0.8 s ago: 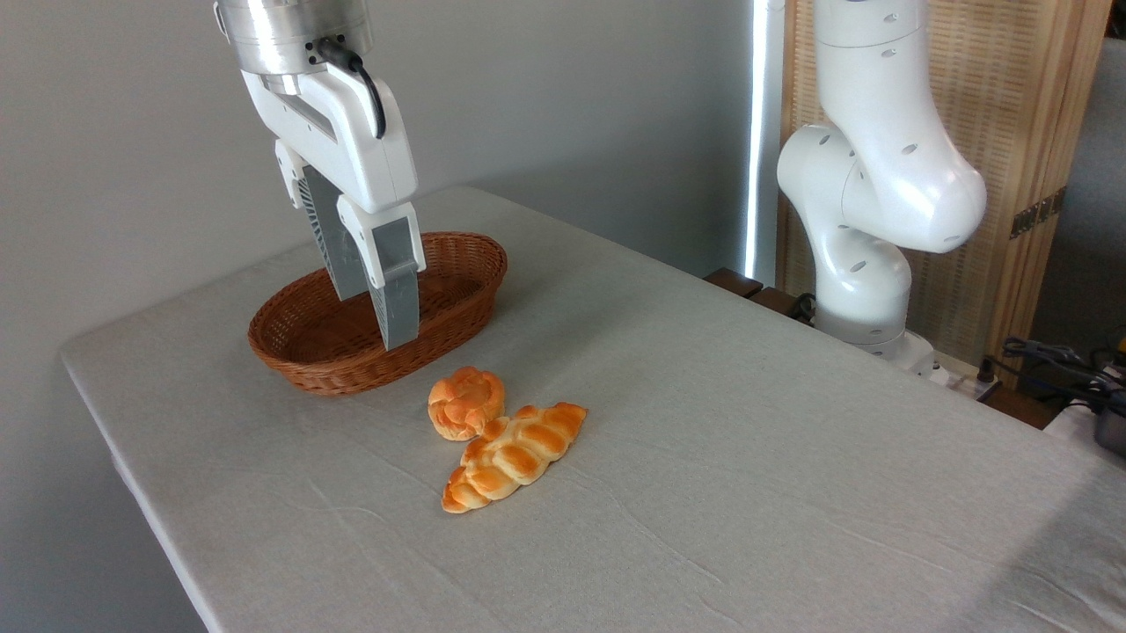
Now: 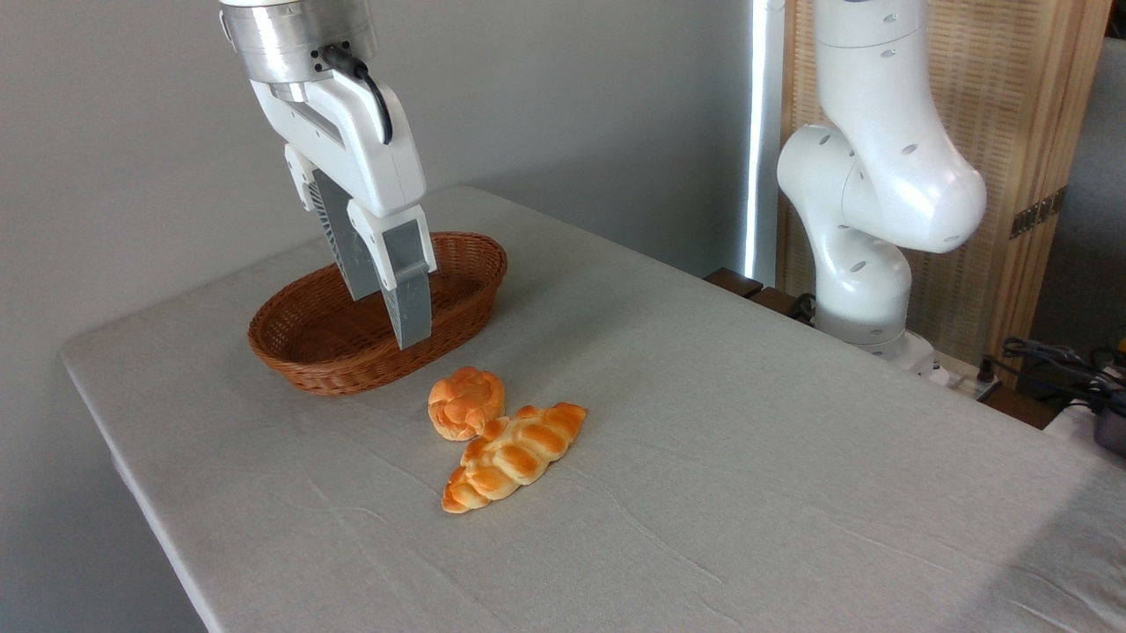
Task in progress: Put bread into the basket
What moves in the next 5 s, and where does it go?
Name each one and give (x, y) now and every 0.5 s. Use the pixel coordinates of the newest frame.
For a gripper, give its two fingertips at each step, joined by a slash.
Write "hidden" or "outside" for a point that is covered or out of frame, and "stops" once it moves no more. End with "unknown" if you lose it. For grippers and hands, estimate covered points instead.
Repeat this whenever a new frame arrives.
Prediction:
robot gripper: (415, 343)/(368, 295) (415, 343)/(368, 295) (415, 343)/(368, 295) (416, 343)/(368, 295) (417, 343)/(369, 295) (426, 344)/(380, 296) (457, 348)/(417, 302) (482, 368)/(448, 324) (487, 393)/(457, 350) (487, 415)/(459, 373) (486, 417)/(462, 376)

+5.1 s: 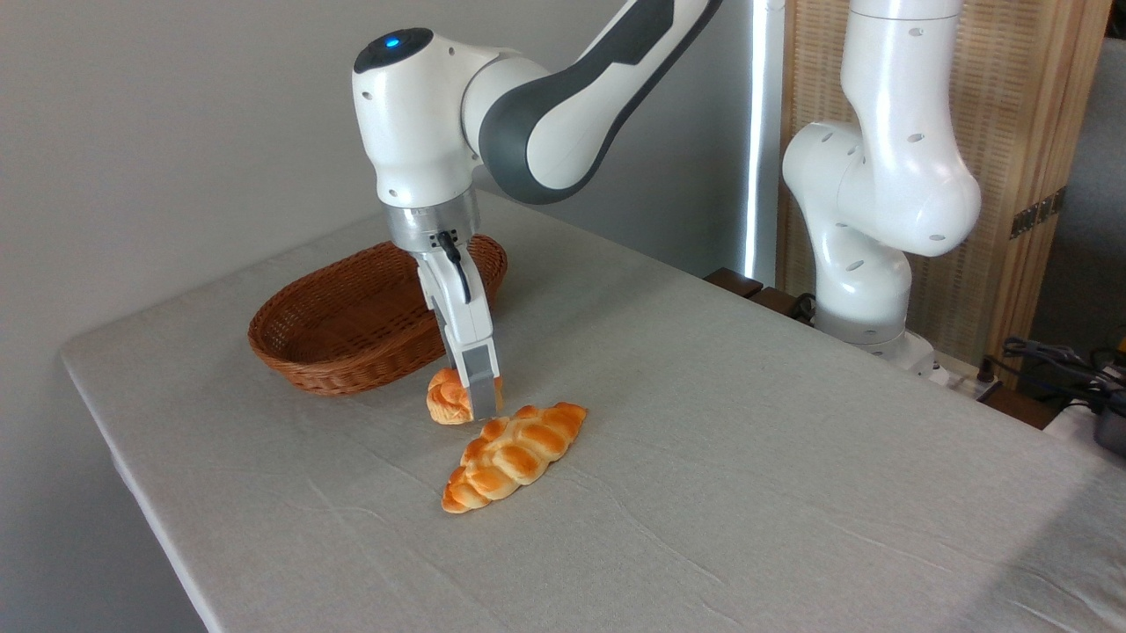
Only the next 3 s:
round bread roll: (464, 394) (464, 394) (459, 391) (413, 329) (376, 307) (368, 334) (364, 336)
robot gripper: (486, 417)/(463, 376) (482, 413)/(464, 383) (473, 400)/(459, 375) (430, 339)/(416, 316) (385, 304)/(370, 277) (377, 324)/(357, 291) (415, 337)/(386, 296)

